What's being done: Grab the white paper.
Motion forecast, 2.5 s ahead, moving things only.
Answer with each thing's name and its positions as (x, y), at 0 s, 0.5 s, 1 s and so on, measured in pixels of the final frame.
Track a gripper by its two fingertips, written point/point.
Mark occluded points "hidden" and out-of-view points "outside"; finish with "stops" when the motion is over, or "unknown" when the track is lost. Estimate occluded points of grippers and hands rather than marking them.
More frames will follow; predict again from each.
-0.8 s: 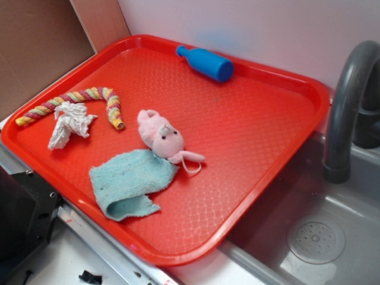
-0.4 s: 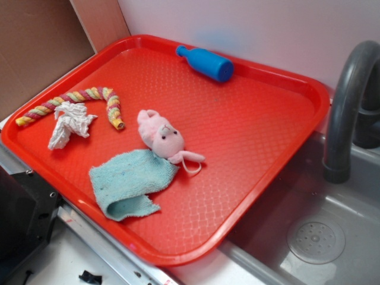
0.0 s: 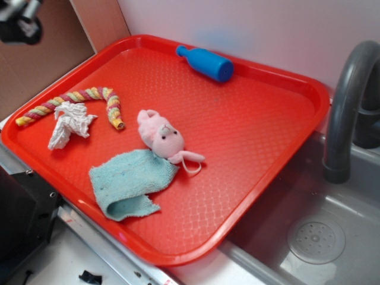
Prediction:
crumpled white paper: (71, 123) (74, 123) (78, 123) (81, 122) (76, 105) (69, 84)
robot's right gripper: outside/(26, 32) (19, 82)/(68, 77) (46, 121)/(90, 120) (71, 130)/(109, 131) (82, 133)/(101, 134) (79, 102)/(90, 105)

